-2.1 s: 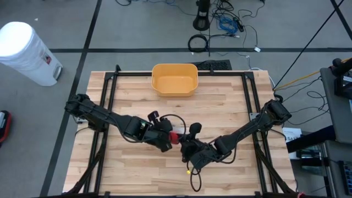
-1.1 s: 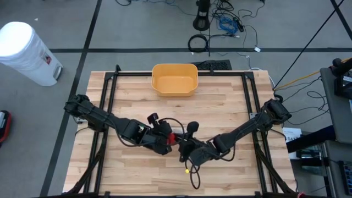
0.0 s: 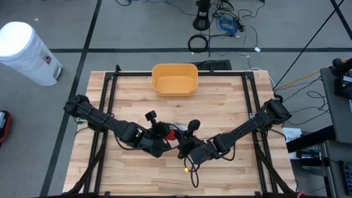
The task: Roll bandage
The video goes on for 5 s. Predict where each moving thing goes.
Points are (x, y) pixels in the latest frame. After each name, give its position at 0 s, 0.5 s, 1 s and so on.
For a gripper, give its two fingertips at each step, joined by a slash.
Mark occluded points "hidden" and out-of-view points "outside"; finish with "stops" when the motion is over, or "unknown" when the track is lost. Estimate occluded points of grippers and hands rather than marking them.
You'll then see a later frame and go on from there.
clear plastic zip bag: (177, 132) (178, 127) (179, 122) (180, 123) (179, 128) (178, 134) (176, 143) (172, 151) (170, 156) stops
red bandage roll: (171, 134) (172, 132) (172, 128) (171, 129) (170, 133) (170, 137) (170, 142) (165, 149) (163, 152) stops
robot's left gripper: (171, 124)/(171, 124) (174, 132)/(174, 132) (173, 132)/(173, 132) (177, 136)/(177, 136) (177, 132)/(177, 132) (176, 135)/(176, 135) (172, 136)/(172, 136) (166, 147)/(166, 147) stops
robot's right gripper: (173, 131)/(173, 129) (175, 128)/(175, 126) (177, 125)/(178, 124) (175, 128)/(176, 126) (171, 135)/(172, 133) (176, 143)/(177, 136) (186, 150)/(186, 143) (187, 148)/(188, 141) (182, 156)/(182, 148) (184, 162)/(183, 154) (181, 161)/(179, 153)

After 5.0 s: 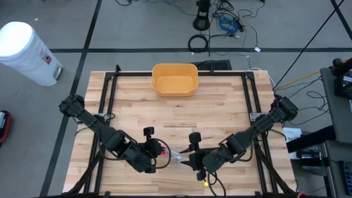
robot's left gripper: (166, 148)/(166, 148) (166, 148)/(166, 148) (167, 148)/(167, 153) (174, 154)/(173, 161) (178, 150)/(178, 157) (175, 149)/(175, 156) (174, 153)/(174, 154) (173, 153)/(173, 153) (173, 153)/(173, 153) (173, 153)/(173, 153) (178, 155)/(178, 159)

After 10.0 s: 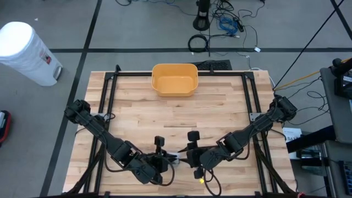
robot's right gripper: (179, 159)/(178, 152) (175, 156)/(175, 153) (175, 155)/(175, 155) (176, 156)/(176, 156) (176, 158)/(176, 156) (176, 157)/(176, 154) (176, 157)/(176, 153) (176, 157)/(176, 153) (176, 156)/(175, 152) (175, 152)/(175, 150) (175, 151)/(175, 150)

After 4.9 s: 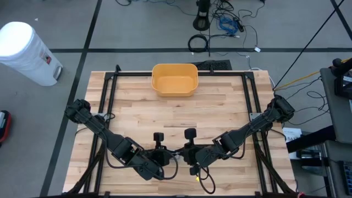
robot's right gripper: (175, 151)/(175, 150) (174, 153)/(174, 148) (174, 154)/(174, 149) (175, 152)/(175, 151) (175, 153)/(175, 153) (176, 154)/(176, 154) (177, 156)/(176, 155) (174, 157)/(173, 152) (183, 159)/(182, 154) (182, 157)/(182, 153) (181, 156)/(181, 151)

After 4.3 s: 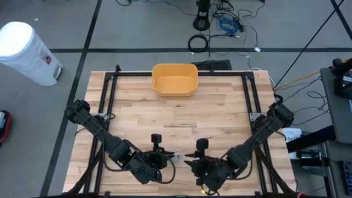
robot's right gripper: (185, 159)/(185, 155) (181, 156)/(181, 151) (178, 156)/(178, 148) (176, 159)/(175, 151) (173, 155)/(173, 149) (173, 154)/(173, 152) (172, 156)/(172, 153) (172, 153)/(172, 153) stops

